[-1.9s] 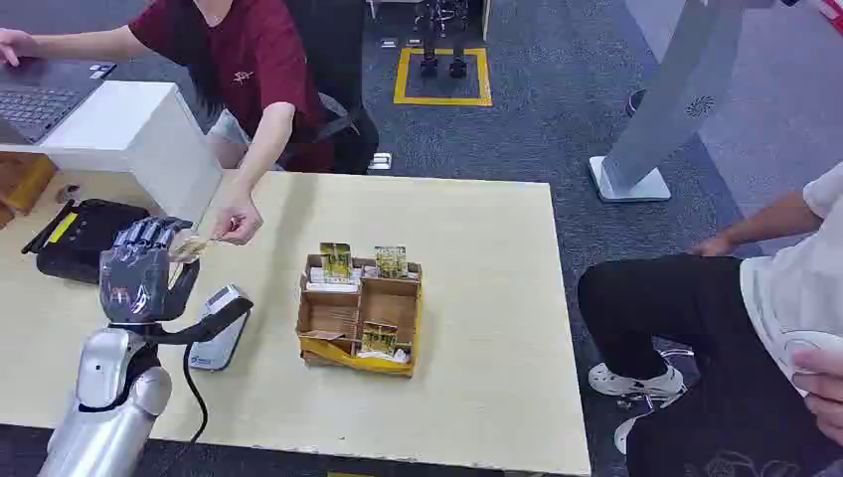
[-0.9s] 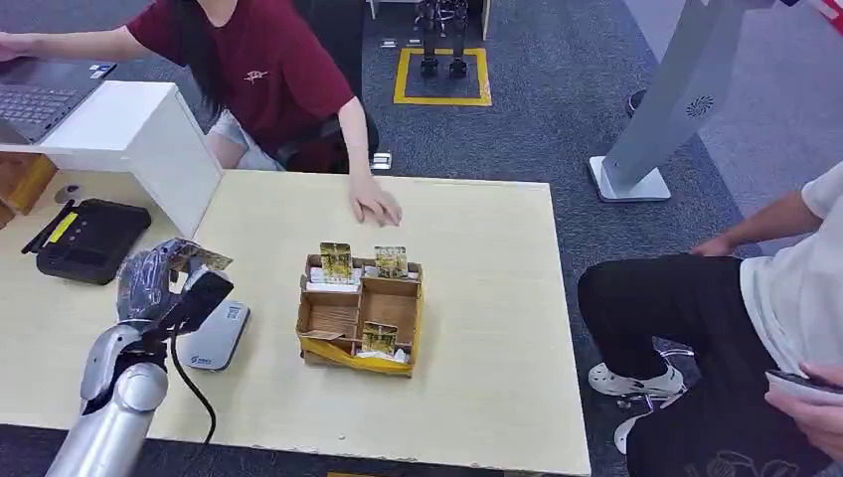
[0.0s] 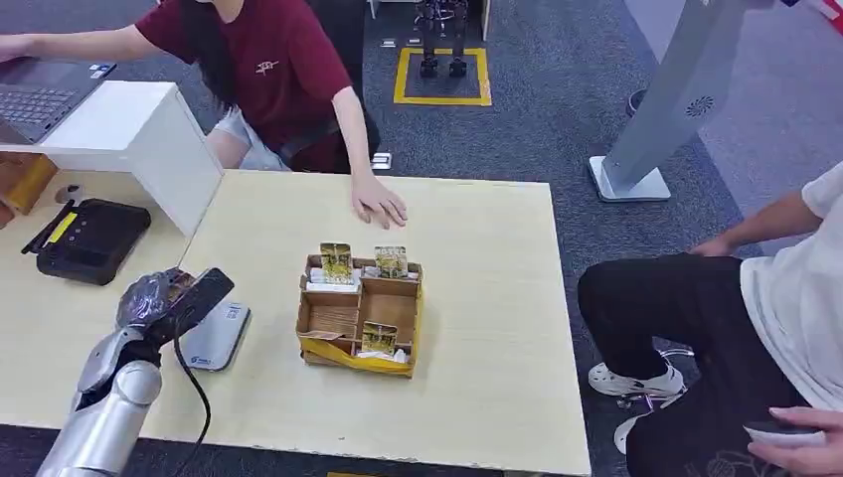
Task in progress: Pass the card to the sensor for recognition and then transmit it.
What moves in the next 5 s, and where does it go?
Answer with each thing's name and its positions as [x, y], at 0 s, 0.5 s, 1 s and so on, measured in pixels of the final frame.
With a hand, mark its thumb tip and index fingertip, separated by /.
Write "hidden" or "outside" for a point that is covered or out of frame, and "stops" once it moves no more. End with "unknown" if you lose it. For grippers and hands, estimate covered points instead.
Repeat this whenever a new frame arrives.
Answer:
gold picture card: [190, 285] [207, 316] [199, 328] [174, 333] [188, 321] [202, 294] [199, 235] [191, 199] [196, 200] [262, 182] [303, 196]
white computer mouse: [785, 435] [822, 410] [784, 427] [753, 423] [756, 412] [789, 340] [736, 289] [722, 281] [724, 286] [732, 295] hidden
robot hand: [187, 286]/[180, 273] [198, 311]/[192, 293] [188, 325]/[183, 308] [171, 327]/[169, 307] [184, 325]/[183, 311] [195, 298]/[194, 283] [186, 237]/[183, 224] [180, 198]/[174, 186] [188, 202]/[184, 188] [216, 213]/[157, 162] [223, 219]/[151, 162]
right hand of person in red: [366, 220]/[389, 227] [366, 220]/[389, 227] [366, 220]/[389, 227] [366, 220]/[389, 227] [366, 220]/[389, 227] [367, 220]/[390, 227] [366, 217]/[377, 225] [237, 171]/[249, 191] [219, 196]/[219, 204] [270, 171]/[270, 187] [309, 186]/[315, 200]
right hand of person in white: [771, 411]/[748, 447] [830, 390]/[786, 418] [774, 406]/[746, 437] [743, 399]/[719, 428] [748, 391]/[722, 420] [782, 323]/[751, 343] [740, 273]/[705, 294] [728, 265]/[690, 285] [731, 269]/[692, 291] [730, 264]/[698, 299] [800, 307]/[790, 336]

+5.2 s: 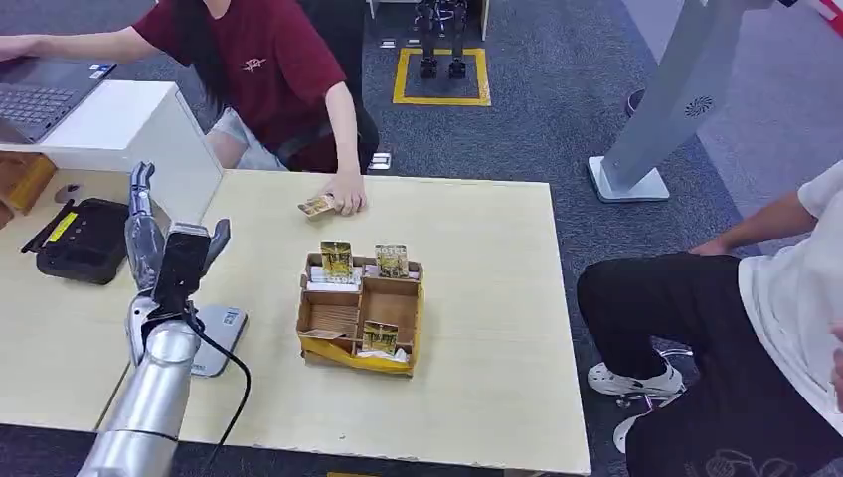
gold picture card: [317, 206] [332, 186] [339, 191] stops
robot hand: [224, 221]/[150, 165] [212, 296]/[174, 221] [246, 362]/[248, 290] [302, 379]/[317, 313] [317, 370]/[334, 305] [320, 366]/[336, 302] [318, 364]/[333, 300] stops
right hand of person in red: [323, 196]/[332, 208] [329, 186]/[336, 204] [336, 188]/[342, 207] [335, 187]/[345, 202] [331, 193]/[352, 203] stops
left hand of person in red: [5, 58]/[0, 55] [5, 57]/[0, 54] [5, 57]/[0, 54] [6, 59]/[0, 55] [10, 67]/[0, 60] [19, 69]/[1, 61] [27, 70]/[2, 61] [25, 70]/[1, 61] [22, 68]/[1, 60] [9, 61]/[0, 56] [4, 58]/[0, 54]
right hand of person in white: [835, 328]/[835, 354] outside outside outside [803, 295]/[765, 298] [803, 297]/[766, 302] [803, 301]/[767, 307] [803, 306]/[766, 310] stops

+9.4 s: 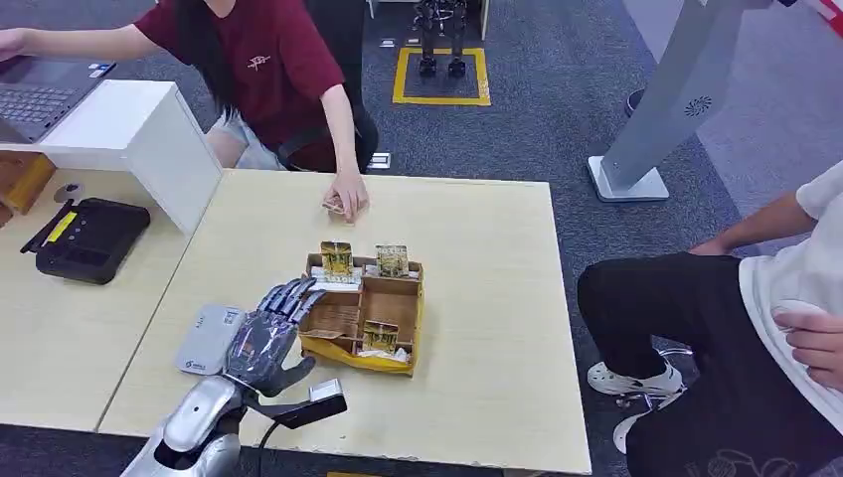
cardboard box with compartments: [361, 314] [361, 314] [361, 314] [361, 314] [361, 314] [358, 319] [353, 335] stops
gold picture card: [379, 339] [379, 339] [379, 339] [379, 339] [379, 339] [378, 343] [374, 361] stops
gold picture card: [337, 261] [337, 261] [337, 261] [337, 261] [337, 261] [333, 266] [327, 281] stops
greenish gold picture card: [391, 262] [391, 262] [391, 262] [391, 262] [391, 262] [388, 265] [384, 281] stops
white computer mouse: [802, 315] [804, 314] [806, 313] [806, 313] [809, 316] [811, 315] [809, 316] [833, 311] hidden hidden hidden
robot hand: [315, 358]/[323, 293] [314, 358]/[323, 292] [314, 357]/[323, 291] [309, 353]/[320, 287] [308, 356]/[320, 292] [302, 341]/[306, 315] [297, 343]/[304, 323] [296, 344]/[304, 324] [287, 328]/[296, 300] [275, 308]/[286, 269] [281, 370]/[290, 298]
right hand of person in red: [325, 199]/[348, 217] [328, 194]/[347, 216] [330, 189]/[347, 214] [334, 184]/[343, 209] stops
right hand of person in white: [809, 312]/[774, 318] [811, 309]/[777, 314] [814, 306]/[779, 310] [814, 308]/[779, 312] [818, 313]/[783, 319] [819, 314]/[785, 320] [818, 314]/[783, 320] [837, 305]/[817, 315] outside outside outside

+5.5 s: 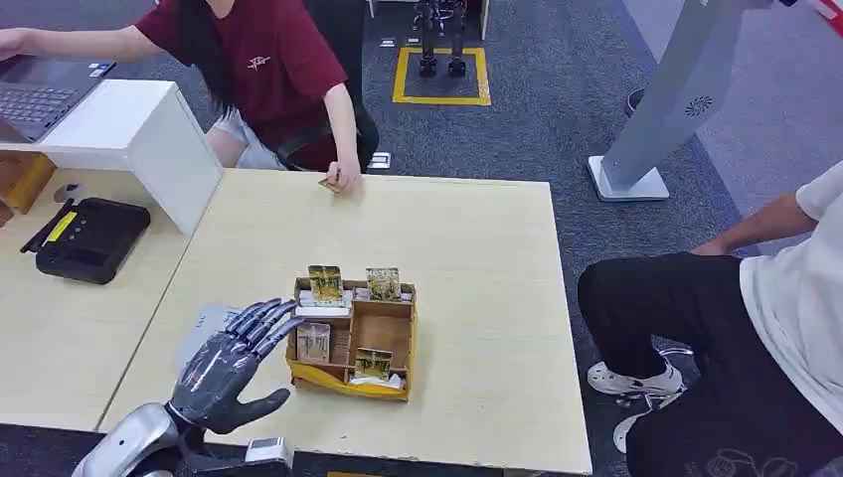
gold picture card: [332, 186] [337, 201] stops
gold picture card: [373, 365] [373, 365] [373, 365] [373, 365] [373, 365] [373, 365] [371, 367] [366, 373] [342, 357] [305, 325] [210, 207]
greenish gold picture card: [383, 285] [383, 285] [383, 285] [383, 285] [383, 285] [383, 285] [381, 284] [382, 289] [385, 296] [387, 303] [387, 304]
white computer mouse: hidden hidden [835, 281] [822, 284] [806, 292] [804, 295] [806, 297] [828, 289] [838, 281] [836, 275] [820, 291]
robot hand: [287, 391]/[303, 319] [332, 426]/[352, 351] [356, 416]/[381, 348] [364, 400]/[389, 333] [364, 392]/[387, 325] [360, 386]/[380, 323] [361, 375]/[371, 348] [357, 375]/[365, 355] [333, 354]/[342, 333] [296, 319]/[305, 296] [200, 204]/[198, 179]
right hand of person in red: [331, 181]/[339, 188] [333, 198]/[341, 209] [332, 202]/[341, 212] [332, 203]/[340, 212] [332, 203]/[340, 212] [332, 203]/[340, 212] [332, 203]/[340, 212] [332, 203]/[340, 212] [338, 199]/[345, 210] [348, 194]/[353, 205] [311, 173]/[314, 187]
right hand of person in white: outside outside [839, 268]/[813, 269] [826, 272]/[795, 273] [811, 281]/[773, 284] [811, 284]/[774, 288] [811, 286]/[776, 291] [832, 277]/[808, 282] [841, 270]/[828, 278] [841, 266]/[833, 278] [836, 282]/[817, 294]

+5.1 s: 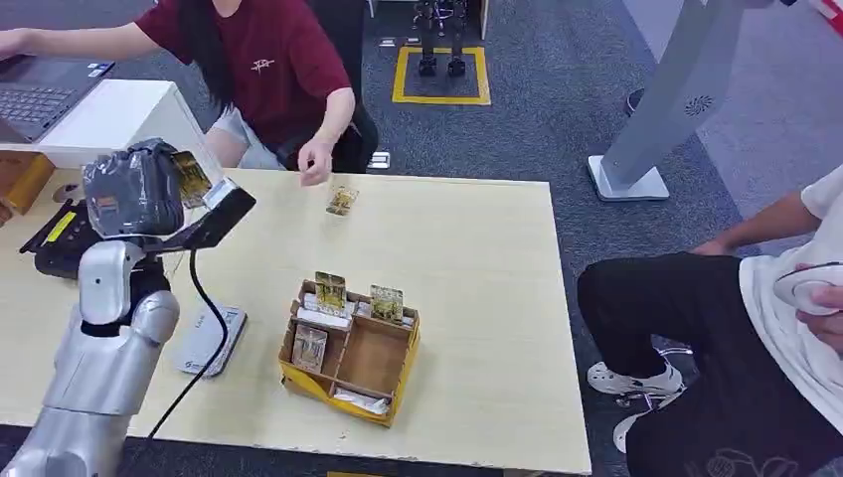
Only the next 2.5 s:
gold picture card: [188, 179] [167, 169] [177, 176] [222, 187] [275, 199] [317, 208]
white computer mouse: [817, 295] [793, 304] [801, 312] hidden hidden hidden
robot hand: [178, 177]/[173, 152] [157, 166]/[150, 140] [167, 174]/[161, 151] [130, 210]/[113, 192] [81, 254]/[50, 240] [42, 289]/[0, 279]
right hand of person in red: [302, 169]/[304, 183] [196, 171]/[196, 183] [203, 189]/[207, 200] [240, 194]/[248, 203] [284, 197]/[296, 204] [320, 199]/[335, 204]
right hand of person in white: [835, 286]/[813, 298] [794, 282]/[773, 311] [802, 286]/[792, 316] outside outside outside

